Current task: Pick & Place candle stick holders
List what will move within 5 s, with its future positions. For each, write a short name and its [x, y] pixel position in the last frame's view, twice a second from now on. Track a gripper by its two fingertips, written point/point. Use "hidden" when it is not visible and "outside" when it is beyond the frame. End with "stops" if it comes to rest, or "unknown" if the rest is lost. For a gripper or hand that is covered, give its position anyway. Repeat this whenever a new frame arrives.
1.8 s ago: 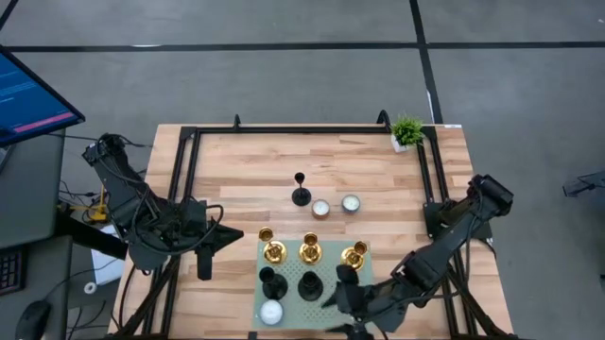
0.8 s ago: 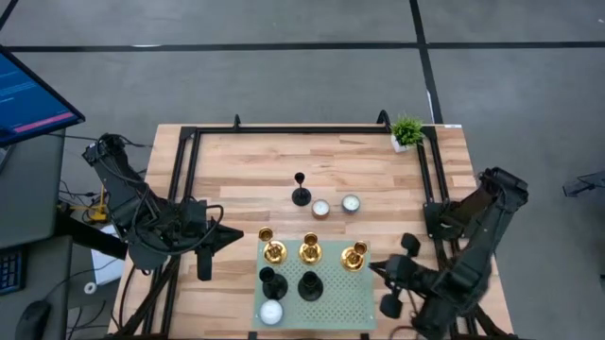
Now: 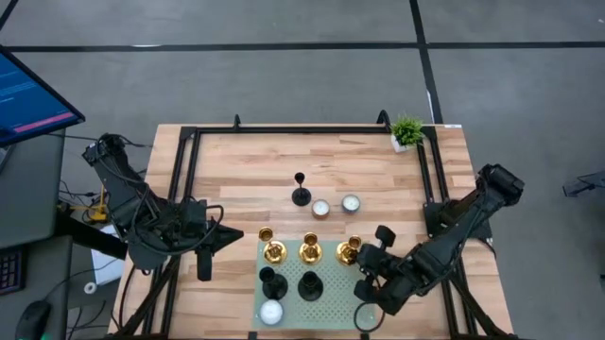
left gripper: [244, 232]/[244, 235] [244, 232]/[244, 235] [243, 229]/[243, 232] [241, 215]/[241, 219] [236, 200]/[239, 206] stops
right gripper: [354, 256]/[354, 259] [349, 261]/[349, 263] [385, 222]/[384, 227] [386, 187]/[380, 197] [372, 177]/[365, 190] [351, 177]/[347, 194] [329, 186]/[329, 205] [314, 193]/[317, 214] [315, 199]/[317, 219] stops

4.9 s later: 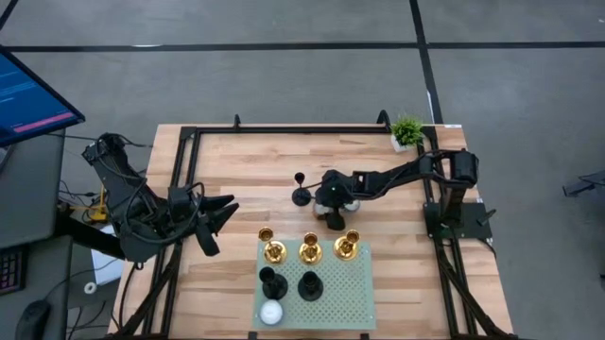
white candle in copper cup: [321, 209] [335, 195] [349, 180] [361, 197] [373, 233] [385, 270] [383, 292] [371, 304] [360, 316] [349, 312] [337, 307]
left gripper: [234, 196]/[239, 204] [234, 196]/[239, 204] [234, 196]/[239, 204] [235, 197]/[240, 205] [235, 198]/[240, 207] [236, 200]/[241, 208] [238, 204]/[242, 213] [240, 210]/[243, 220] [242, 216]/[245, 227] stops
right gripper: [317, 201]/[317, 218] [330, 188]/[328, 204] [343, 174]/[340, 191] [355, 190]/[354, 208] [366, 226]/[368, 247] [377, 262]/[382, 286] [374, 283]/[380, 308] [363, 296]/[367, 320] [352, 309]/[354, 332] [341, 303]/[339, 326] [330, 297]/[324, 319]

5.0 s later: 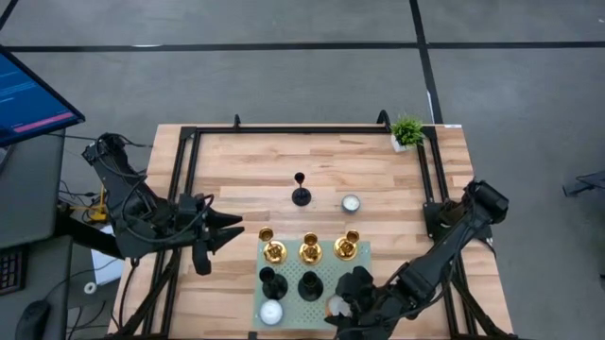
white candle in copper cup: [337, 307] [337, 309] [336, 310] [335, 311] [334, 311] [334, 312] [334, 312] [334, 312] [331, 313] [328, 315] [325, 316]
right gripper: [330, 297]/[324, 319] [330, 300]/[325, 321] [330, 301]/[325, 323] [330, 300]/[327, 324] [341, 297]/[337, 322] [360, 298]/[354, 312] [351, 295]/[351, 300] [341, 298]/[341, 300] [339, 303]/[339, 305] [340, 309]/[340, 311] [340, 313]/[340, 315]

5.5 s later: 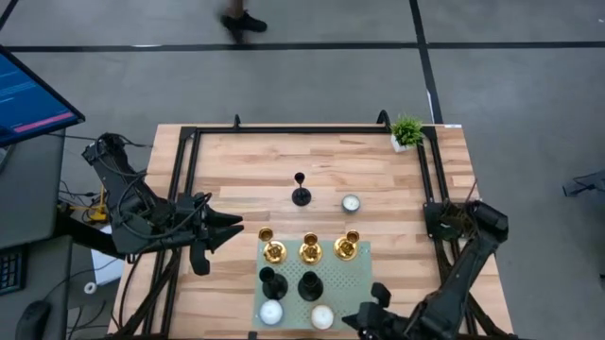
left gripper: [243, 218]/[244, 227] [243, 218]/[244, 227] [243, 218]/[244, 227] [241, 213]/[243, 222] [235, 201]/[240, 212] [230, 188]/[237, 201] [226, 181]/[234, 194] [224, 178]/[232, 191] stops
right gripper: [341, 317]/[341, 320] [352, 304]/[352, 307] [363, 291]/[363, 294] [369, 266]/[368, 271] [369, 224]/[363, 234] [369, 182]/[359, 197] [353, 167]/[344, 185] [326, 171]/[322, 189] [299, 175]/[300, 193] [297, 178]/[299, 192] [298, 182]/[299, 188]

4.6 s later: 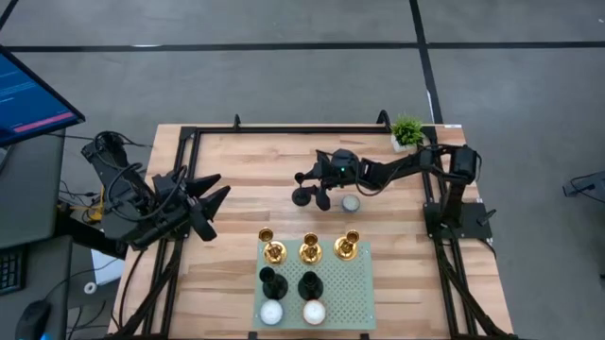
black candlestick holder: [301, 191] [301, 189] [322, 162] [375, 159] [397, 204] [385, 249] [365, 267] [351, 278] stops
right gripper: [297, 178]/[299, 192] [298, 182]/[299, 187] [323, 155]/[323, 158] [385, 150]/[385, 153] [409, 189]/[409, 192] [390, 238]/[390, 241] [368, 258]/[368, 262] [352, 270]/[352, 274] stops

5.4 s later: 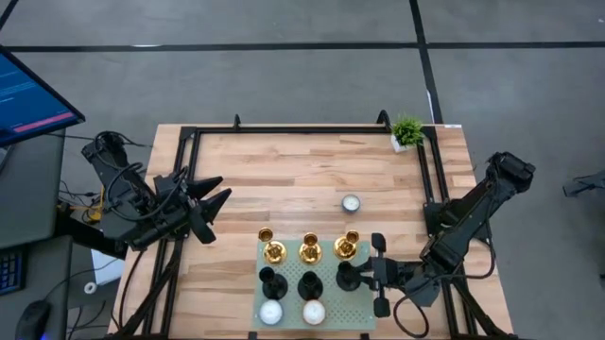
right gripper: [347, 269]/[347, 275] [347, 268]/[348, 277] [350, 262]/[352, 278] [366, 236]/[365, 257] [386, 199]/[373, 221] [372, 186]/[361, 206] [360, 179]/[353, 200] [354, 186]/[348, 205] [349, 192]/[344, 210] stops

